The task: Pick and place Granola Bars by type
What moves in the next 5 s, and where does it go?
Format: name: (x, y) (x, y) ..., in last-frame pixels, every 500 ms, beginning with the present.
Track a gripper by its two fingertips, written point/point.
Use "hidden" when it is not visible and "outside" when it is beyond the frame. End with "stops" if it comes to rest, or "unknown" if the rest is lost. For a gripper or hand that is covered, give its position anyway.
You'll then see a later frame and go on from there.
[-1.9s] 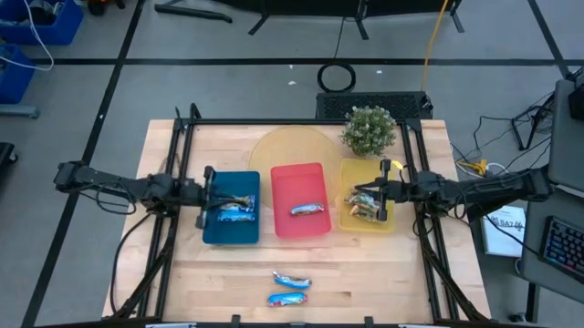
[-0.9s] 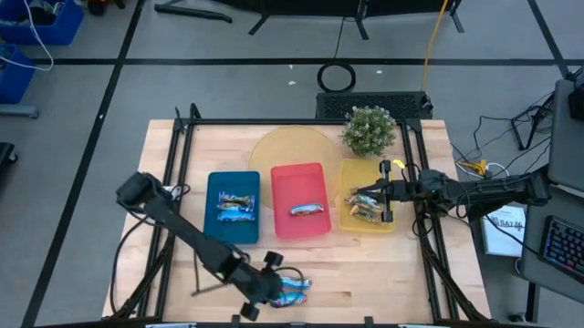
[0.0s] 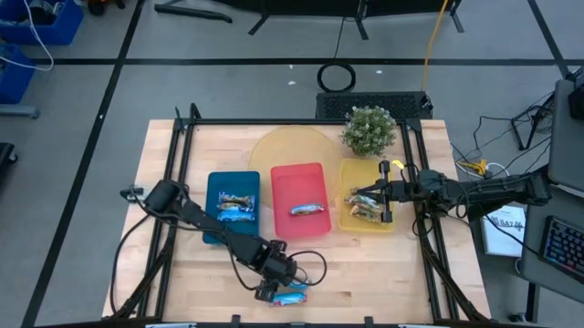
blue and silver granola bar: (292, 281) (292, 282) (294, 277) (287, 266) (256, 232) (256, 203) (292, 205) (306, 205) stops
robot's left gripper: (282, 269)/(278, 285) (288, 274)/(283, 289) (287, 276)/(285, 281) (283, 264)/(281, 268) (257, 227)/(256, 231) (257, 203)/(257, 205) (295, 200)/(296, 203) (300, 205)/(301, 208) (293, 205)/(292, 215) (246, 193)/(246, 193) (238, 196)/(238, 196)

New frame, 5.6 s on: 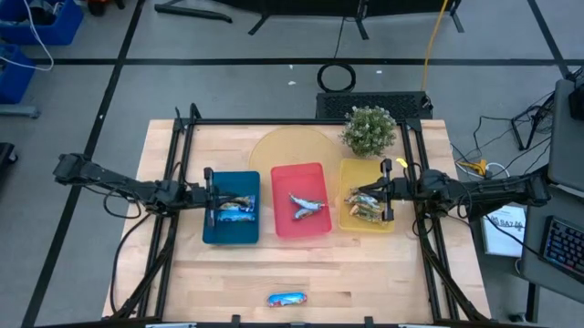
bright blue granola bar: (287, 299) (287, 299) (287, 299) (287, 299) (287, 298) (287, 297) (287, 292) (267, 270) (244, 238) (261, 211) (296, 219)
robot's left gripper: (239, 195)/(239, 196) (240, 213)/(240, 214) (268, 251)/(267, 252) (283, 307)/(278, 325) (286, 285)/(282, 312) (286, 284)/(283, 305) (284, 291)/(283, 292) (269, 270)/(269, 272) (248, 243)/(247, 245) (263, 212)/(263, 213) (300, 222)/(300, 223)

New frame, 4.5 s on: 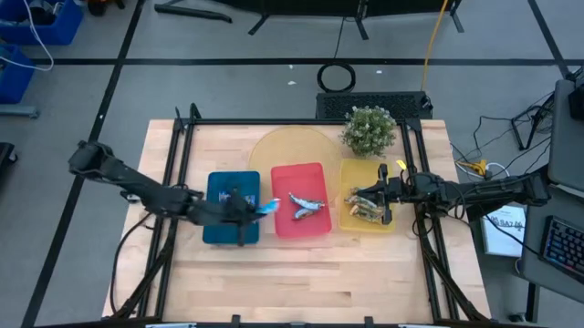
bright blue granola bar: (263, 210) (299, 220) (297, 224) stops
robot's left gripper: (266, 212)/(267, 213) (300, 222)/(300, 223) (299, 217)/(299, 230) (256, 227)/(256, 227) (233, 206)/(233, 206) (227, 200)/(227, 200) (222, 197)/(222, 197) (226, 200)/(226, 200) stops
robot's right gripper: (357, 193)/(357, 193) (356, 194)/(356, 194) (356, 194)/(356, 194) (356, 193)/(356, 193) (358, 192)/(358, 192) (359, 194)/(359, 194) (365, 195)/(365, 195) (370, 196)/(370, 196) stops

